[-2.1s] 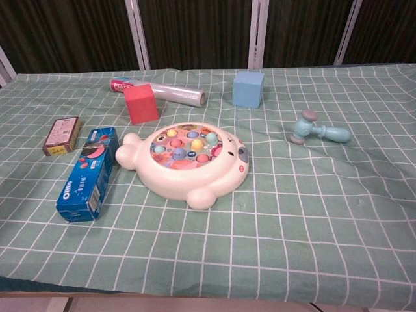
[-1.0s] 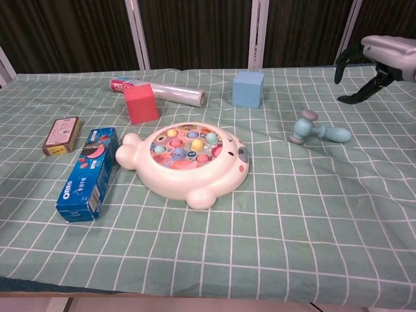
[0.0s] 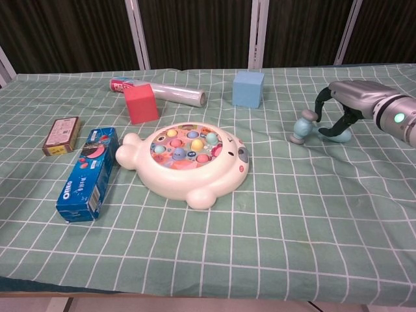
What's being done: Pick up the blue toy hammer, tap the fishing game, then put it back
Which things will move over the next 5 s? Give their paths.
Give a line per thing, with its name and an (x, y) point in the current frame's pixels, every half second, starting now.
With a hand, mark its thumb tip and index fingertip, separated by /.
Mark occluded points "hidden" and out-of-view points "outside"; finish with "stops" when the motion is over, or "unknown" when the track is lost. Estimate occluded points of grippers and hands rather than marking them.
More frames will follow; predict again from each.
blue toy hammer: (317, 130) (317, 130) (317, 130) (317, 129) (317, 128) (317, 128) (318, 130) (300, 116) (251, 107) (209, 114) (203, 129)
robot hand: (320, 130)/(317, 121) (316, 131)/(315, 124) (314, 133)/(313, 125) (313, 132)/(313, 125) (312, 130)/(314, 124) (309, 131)/(313, 123) (310, 132)/(313, 125) (293, 118)/(296, 110) (244, 110)/(245, 101) (201, 120)/(199, 109) (195, 136)/(193, 126)

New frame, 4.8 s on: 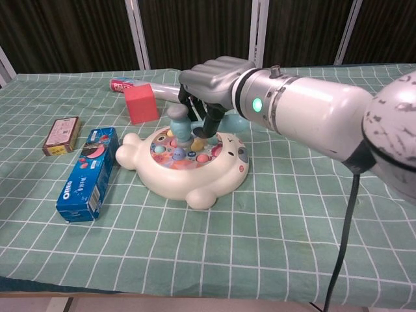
blue toy hammer: (203, 124) (203, 136) (209, 120) (214, 129) (228, 111) (233, 120) (246, 97) (315, 107) (356, 121) (346, 131) (346, 136)
robot hand: (194, 131)/(193, 121) (195, 143)/(194, 133) (200, 126)/(199, 116) (205, 133)/(204, 123) (219, 116)/(218, 106) (225, 124)/(224, 114) (239, 100)/(239, 90) (308, 109)/(311, 101) (348, 123)/(353, 115) (339, 133)/(344, 125) (339, 137)/(344, 129)

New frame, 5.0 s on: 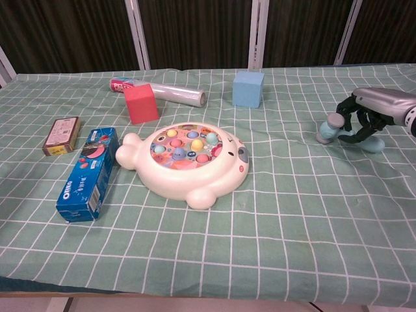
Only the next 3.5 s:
blue toy hammer: (346, 136) (349, 137) (350, 135) (347, 131) (345, 128) stops
robot hand: (339, 137)/(344, 129) (341, 138)/(348, 129) (345, 139)/(350, 129) (349, 136)/(352, 125) (346, 131)/(351, 120) (344, 128)/(350, 118) (351, 117)/(355, 104) outside

